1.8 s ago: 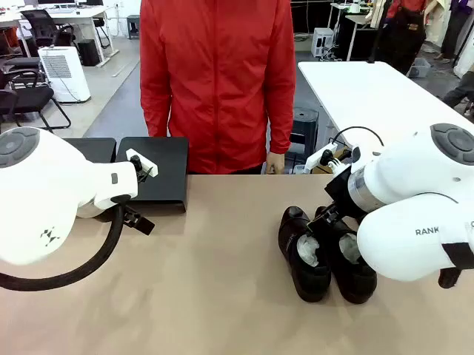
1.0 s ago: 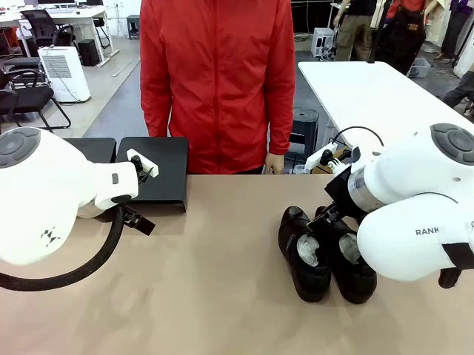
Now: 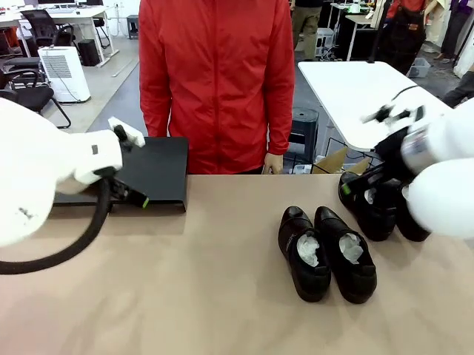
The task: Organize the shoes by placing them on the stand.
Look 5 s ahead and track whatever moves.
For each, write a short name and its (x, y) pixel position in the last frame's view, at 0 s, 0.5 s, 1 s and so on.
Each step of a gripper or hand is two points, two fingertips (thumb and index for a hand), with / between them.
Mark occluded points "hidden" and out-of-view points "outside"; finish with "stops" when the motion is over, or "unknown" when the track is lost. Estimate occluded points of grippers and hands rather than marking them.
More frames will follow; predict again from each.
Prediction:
black leather shoe: (367, 206) (367, 206) (367, 206) (366, 204) (358, 197) (297, 154) (248, 120) (242, 114) (243, 107) (248, 103) (254, 100)
wooden shoe brush: hidden hidden hidden hidden hidden hidden hidden (184, 100) (215, 90) (237, 83) (236, 84)
hand on the left: outside outside outside outside outside outside outside (179, 94)/(193, 112) (217, 81)/(216, 98) (244, 71)/(233, 89) (242, 72)/(232, 91)
hand on the right: (266, 173)/(276, 176) (267, 173)/(277, 175) (294, 176)/(312, 177) (345, 182)/(377, 181) (338, 184)/(367, 179) (281, 143)/(298, 149) (237, 108)/(249, 129) (237, 100)/(247, 129) (246, 94)/(245, 124) (254, 91)/(248, 119) (259, 89)/(253, 115)
robot's left gripper: (143, 202)/(115, 186) (96, 170)/(68, 161) (67, 161)/(40, 157) stops
robot's right gripper: (376, 174)/(347, 188) (429, 164)/(402, 168) (467, 162)/(445, 164) (470, 165)/(447, 168) (470, 165)/(448, 168) (460, 160)/(438, 165) (402, 181)/(377, 187) (359, 223)/(326, 235) (361, 227)/(327, 239) (356, 253)/(314, 262) (346, 250)/(316, 252)

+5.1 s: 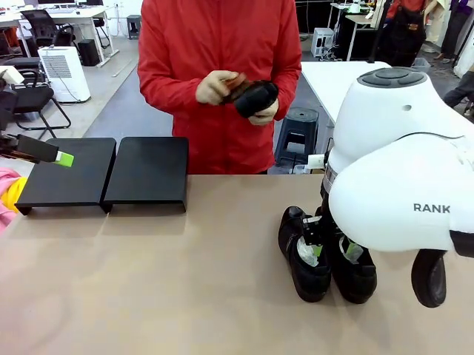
black leather shoe: (304, 254) (304, 254) (304, 254) (304, 253) (300, 251) (295, 238) (273, 219) (215, 254) (193, 265) (186, 280) (185, 284)
black leather shoe: (256, 98) (254, 98) (248, 94) (245, 99) (245, 109) (244, 114) (244, 114) (244, 115) (245, 113) (244, 101) (260, 89)
wooden shoe brush: (234, 87) (240, 80) (236, 74) (225, 74) (229, 86) (238, 95) (228, 101) (236, 99) (223, 106) (218, 101) (232, 86)
hand on the left: (238, 75)/(229, 94) (246, 68)/(236, 87) (238, 64)/(229, 83) (226, 65)/(216, 83) (232, 75)/(232, 84) (238, 85)/(247, 89) (227, 87)/(236, 94) (235, 87)/(244, 91) (225, 96)/(214, 108) (216, 88)/(211, 103) (233, 75)/(229, 95)
hand on the right: (260, 88)/(255, 114) (259, 87)/(254, 114) (253, 88)/(251, 112) (253, 91)/(255, 109) (256, 93)/(259, 108) (255, 93)/(256, 108) (255, 93)/(257, 109) (255, 93)/(258, 108) (257, 93)/(260, 109) (256, 90)/(260, 105) (259, 88)/(254, 108)
robot's right gripper: (344, 251)/(317, 252) (330, 256)/(305, 255) (334, 261)/(309, 258) (326, 266)/(305, 264) (319, 263)/(315, 263) (312, 250)/(311, 250) (290, 232)/(288, 232) (226, 270)/(224, 270) (208, 281)/(206, 281) (199, 294)/(196, 293) (207, 296)/(184, 294)

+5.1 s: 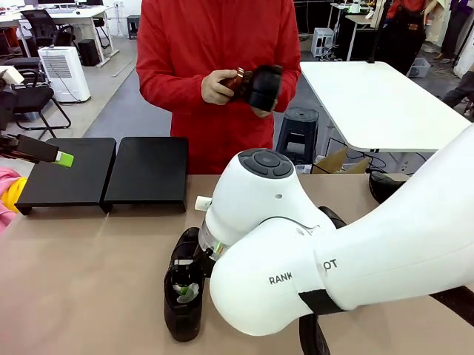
black leather shoe: (264, 87) (274, 89) (262, 92) (271, 96) (272, 90) (269, 81) (274, 90) (281, 90) (278, 92) (273, 96) (275, 97)
wooden shoe brush: (236, 83) (242, 81) (243, 74) (247, 78) (246, 78) (240, 77) (244, 77) (245, 80) (250, 76) (263, 74) (264, 77)
hand on the left: (237, 72)/(233, 94) (247, 72)/(238, 91) (251, 64)/(240, 84) (256, 67)/(242, 87) (253, 67)/(241, 87) (246, 66)/(236, 86) (248, 66)/(238, 85) (253, 70)/(241, 88) (260, 65)/(247, 84) (273, 60)/(259, 78) (275, 64)/(261, 81)
hand on the right: (259, 87)/(253, 109) (265, 90)/(260, 109) (261, 87)/(256, 108) (262, 88)/(256, 112) (270, 87)/(255, 106) (281, 85)/(245, 98) (276, 85)/(247, 102) (281, 86)/(256, 111) (292, 94)/(270, 120) (301, 102)/(275, 121) (303, 102)/(278, 122)
robot's left gripper: (68, 162)/(41, 158) (68, 162)/(41, 158) (68, 162)/(41, 158) (90, 169)/(62, 161) (123, 226)/(87, 216) (134, 231)/(98, 221) (214, 274)/(168, 275) (235, 274)/(190, 274) (240, 283)/(196, 285) (236, 282)/(193, 284) (234, 286)/(196, 288)
robot's right gripper: (210, 294)/(183, 291) (224, 286)/(181, 282) (224, 290)/(181, 286) (258, 285)/(214, 278) (331, 259)/(288, 240) (337, 255)/(295, 236) (371, 236)/(330, 211) (365, 240)/(324, 216) stops

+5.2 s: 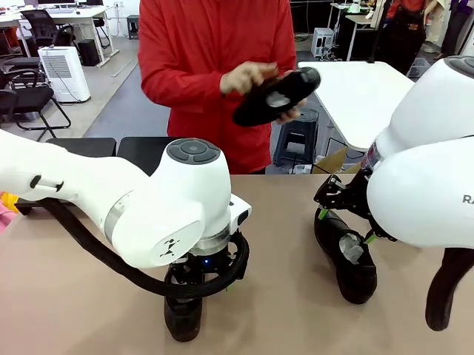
black leather shoe: (185, 284) (190, 284) (187, 278) (124, 226) (76, 178) (70, 162) (72, 164) (55, 152) (40, 142) (43, 150) (43, 156)
black leather shoe: (276, 97) (289, 99) (286, 98) (298, 94) (299, 87) (291, 88) (279, 101) (270, 110) (272, 109) (269, 104) (270, 98)
wooden shoe brush: (264, 78) (246, 99) (257, 81) (251, 85) (253, 89) (258, 86) (256, 80) (274, 85) (258, 95) (239, 101) (246, 98)
hand on the left: (276, 66)/(261, 83) (254, 91)/(241, 106) (268, 70)/(255, 88) (259, 75)/(248, 92) (256, 78)/(254, 94) (261, 75)/(262, 89) (263, 69)/(254, 86) (285, 72)/(271, 87) (266, 83)/(256, 98) (241, 89)/(241, 103) (247, 85)/(248, 99)
hand on the right: (304, 101)/(279, 122) (290, 81)/(283, 124) (293, 84)/(276, 123) (291, 83)/(276, 115) (284, 86)/(270, 112) (282, 91)/(267, 117) (290, 93)/(268, 124) (294, 118)/(272, 128) (297, 118)/(276, 128) (295, 105)/(275, 121) (284, 89)/(269, 114)
robot's left gripper: (229, 287)/(199, 288) (215, 288)/(207, 289) (214, 286)/(212, 286) (146, 231)/(144, 231) (74, 181)/(72, 181) (80, 163)/(79, 163) (82, 169)/(80, 169) (57, 155)/(55, 155) (56, 149)/(54, 149) (49, 156)/(48, 155) (52, 160)/(49, 160)

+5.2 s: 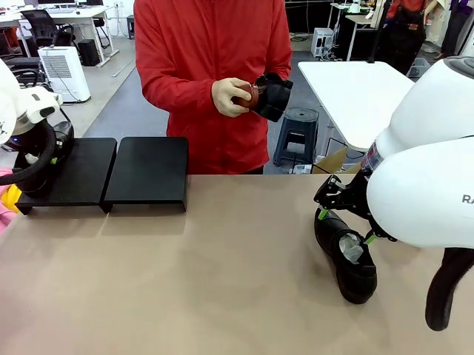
black leather shoe: (271, 96) (278, 108) (302, 129) (330, 152) (356, 195) (363, 208) stops
wooden shoe brush: (248, 96) (201, 110) (200, 117) (209, 124) (218, 128) (221, 130) (220, 131) (217, 130) (208, 131) (213, 112) (221, 116)
hand on the left: (249, 84)/(250, 98) (200, 97)/(200, 115) (198, 105)/(198, 125) (208, 112)/(208, 132) (217, 117)/(214, 137) (220, 120)/(217, 141) (219, 120)/(217, 141) (216, 120)/(215, 141) (206, 121)/(207, 141) (211, 102)/(215, 123) (219, 105)/(221, 127)
hand on the right: (280, 83)/(267, 111) (269, 89)/(264, 119) (289, 110)/(295, 129) (317, 135)/(335, 139) (345, 172)/(365, 168) (353, 177)/(372, 176) (350, 176)/(366, 175) (346, 175)/(357, 173) (272, 173)/(281, 175) (262, 169)/(267, 173) (346, 160)/(365, 155)
robot's left gripper: (54, 160)/(46, 159) (54, 154)/(35, 152) (56, 157)/(36, 156) (55, 153)/(36, 151) (47, 111)/(25, 109) (95, 150)/(78, 151) (81, 172)/(64, 173) stops
robot's right gripper: (365, 240)/(324, 216) (365, 240)/(324, 216) (365, 240)/(324, 216) (365, 240)/(324, 217) (365, 240)/(324, 217) (365, 240)/(324, 217) (366, 238)/(324, 216) (359, 216)/(318, 212) (355, 241)/(316, 245) (386, 258)/(336, 261) (389, 261)/(337, 263)

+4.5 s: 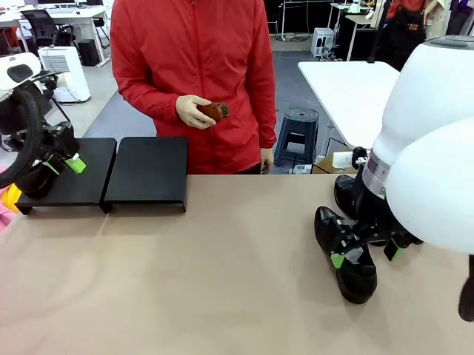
black leather shoe: (347, 254) (347, 254) (346, 254) (345, 254) (347, 254) (349, 254) (349, 254) (349, 254) (349, 254) (351, 251) (353, 242)
black leather shoe: (404, 206) hidden hidden (387, 132) (312, 123) (256, 115) (245, 111) (245, 106) (248, 103) (255, 100) (258, 95)
wooden shoe brush: (213, 112) (221, 116) (224, 118) (228, 119) (216, 117) (201, 115) (200, 107) (228, 91) (235, 89) (236, 90) (232, 95)
hand on the left: (211, 102)/(215, 123) (219, 105)/(221, 127) (222, 108)/(221, 130) (225, 109)/(226, 131) (213, 106)/(214, 129) (198, 105)/(200, 126) (198, 95)/(198, 114) (234, 79)/(225, 97) (240, 75)/(228, 94) (242, 76)/(231, 96) (232, 85)/(224, 104)
hand on the right: (262, 169)/(267, 173) (346, 160)/(365, 155) outside (354, 129)/(378, 121) (296, 112)/(308, 130) (249, 100)/(255, 134) (239, 94)/(244, 128) (250, 88)/(247, 124) (256, 87)/(249, 122) (260, 86)/(252, 120) (261, 84)/(253, 118)
robot's right gripper: (386, 258)/(336, 261) (389, 261)/(337, 263) (377, 260)/(328, 264) (350, 267)/(307, 270) (346, 265)/(306, 268) (349, 253)/(309, 253) (345, 255)/(305, 256) (339, 258)/(304, 262) (337, 258)/(321, 261) (338, 256)/(336, 257) (335, 233)/(333, 233)

